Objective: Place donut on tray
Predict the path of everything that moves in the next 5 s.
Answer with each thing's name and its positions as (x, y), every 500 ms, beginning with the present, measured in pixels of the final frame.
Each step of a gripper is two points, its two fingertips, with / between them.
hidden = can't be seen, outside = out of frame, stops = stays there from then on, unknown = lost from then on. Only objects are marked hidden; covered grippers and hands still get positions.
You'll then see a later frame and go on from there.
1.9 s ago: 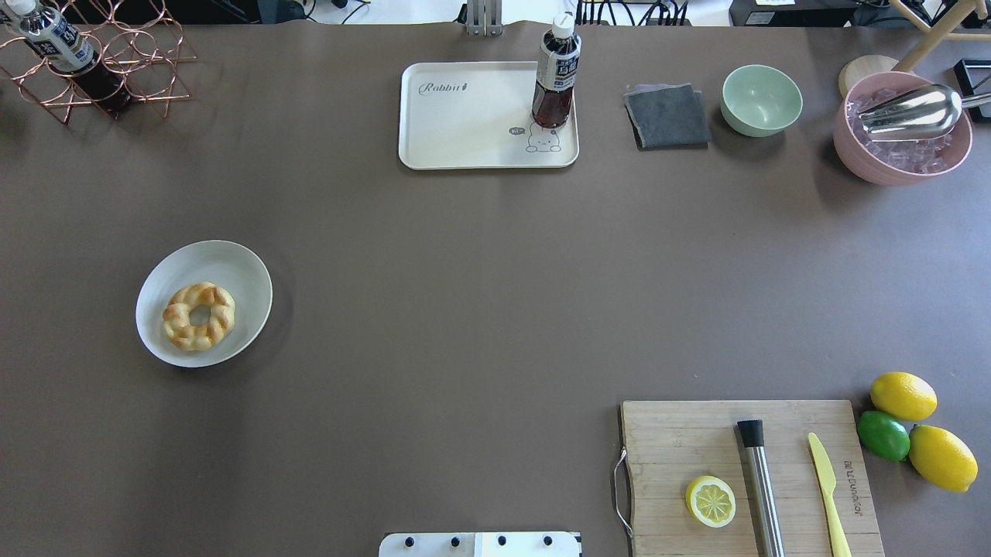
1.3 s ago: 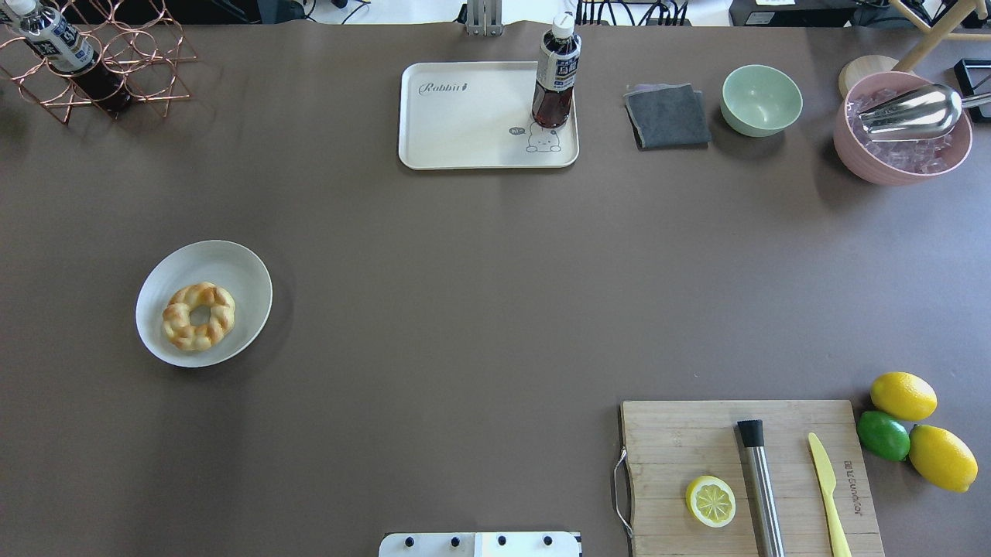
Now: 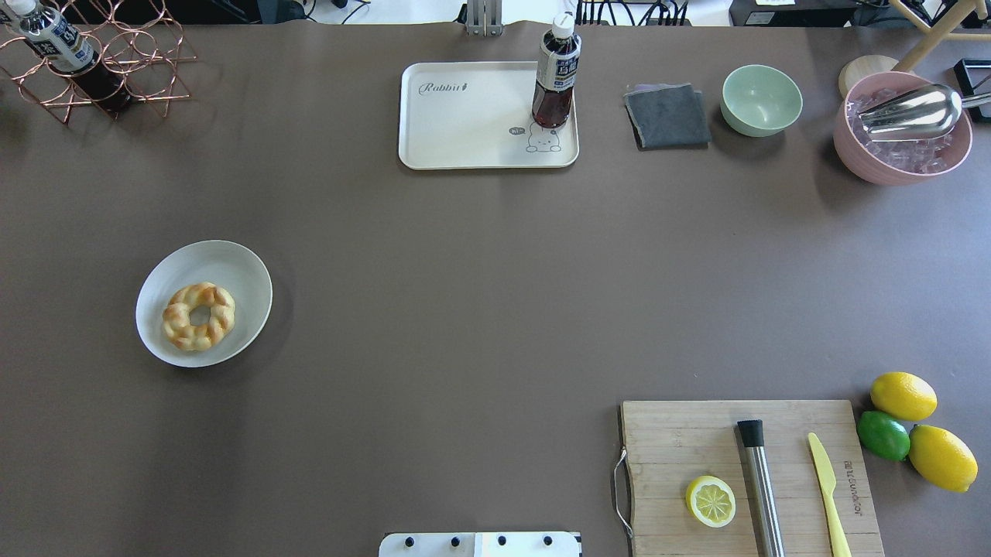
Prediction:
robot's left gripper: outside outside outside outside/(33, 296) (89, 292)/(137, 294) (128, 291)/(165, 292) (135, 292)/(163, 292) (138, 294)/(161, 294) (142, 295)/(162, 295) (145, 298)/(162, 297) (156, 301)/(158, 301)

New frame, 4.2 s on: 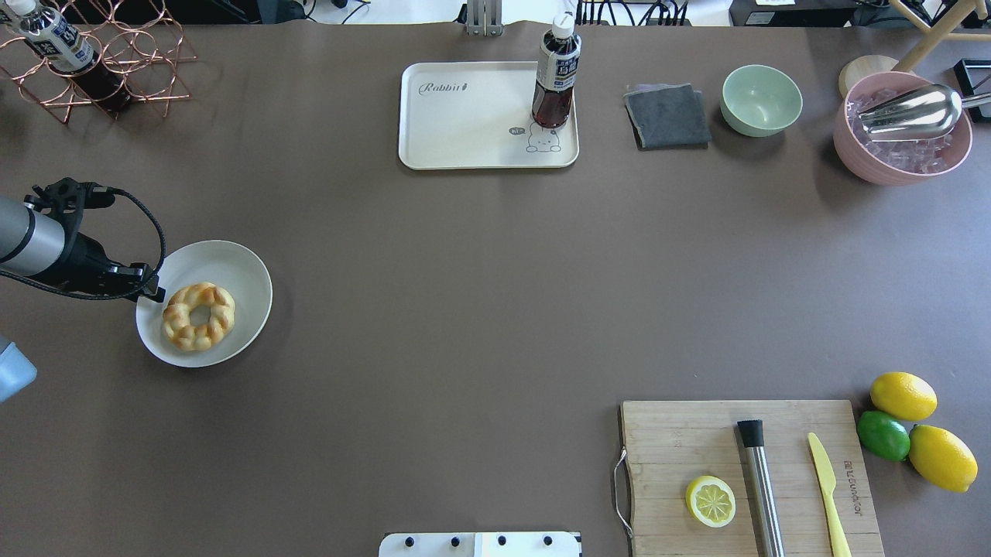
white plate: (204, 303) (209, 302) (219, 297) (273, 257) (346, 184) (394, 123) (435, 108) (450, 96) (461, 105) stops
golden braided donut: (198, 316) (204, 315) (215, 311) (270, 271) (344, 199) (392, 137) (433, 122) (452, 109) (466, 117) stops
robot's left gripper: (142, 296)/(163, 296) (151, 299)/(158, 299) (159, 300)/(160, 299) (209, 265)/(210, 265) (288, 199)/(290, 198) (334, 145)/(336, 144) (382, 133)/(383, 132) (399, 128)/(400, 127) (418, 140)/(420, 139) (418, 142)/(421, 139) (379, 145)/(408, 121)

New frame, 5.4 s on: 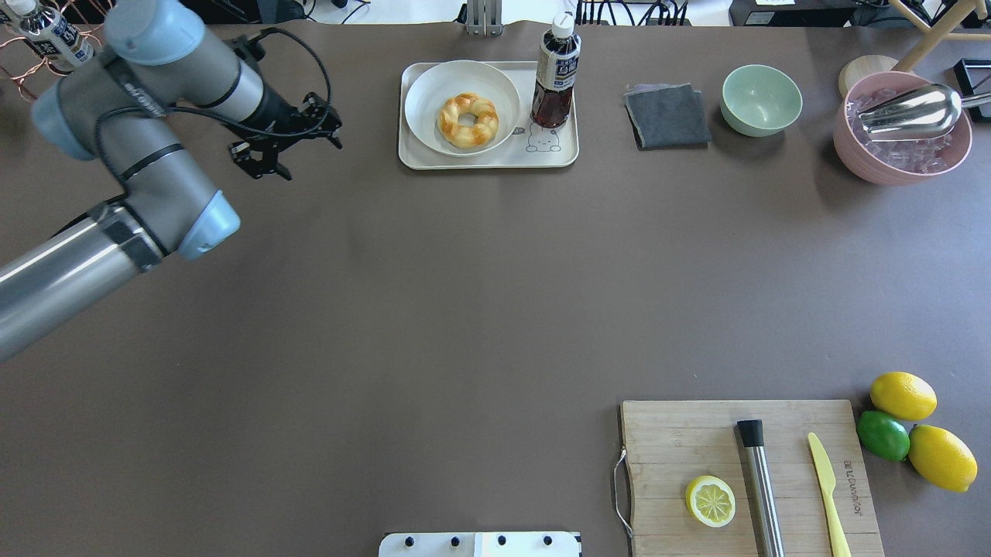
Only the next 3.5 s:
robot's left gripper: (293, 174)/(339, 146) (139, 209)/(194, 201) outside/(19, 260) outside outside outside stops

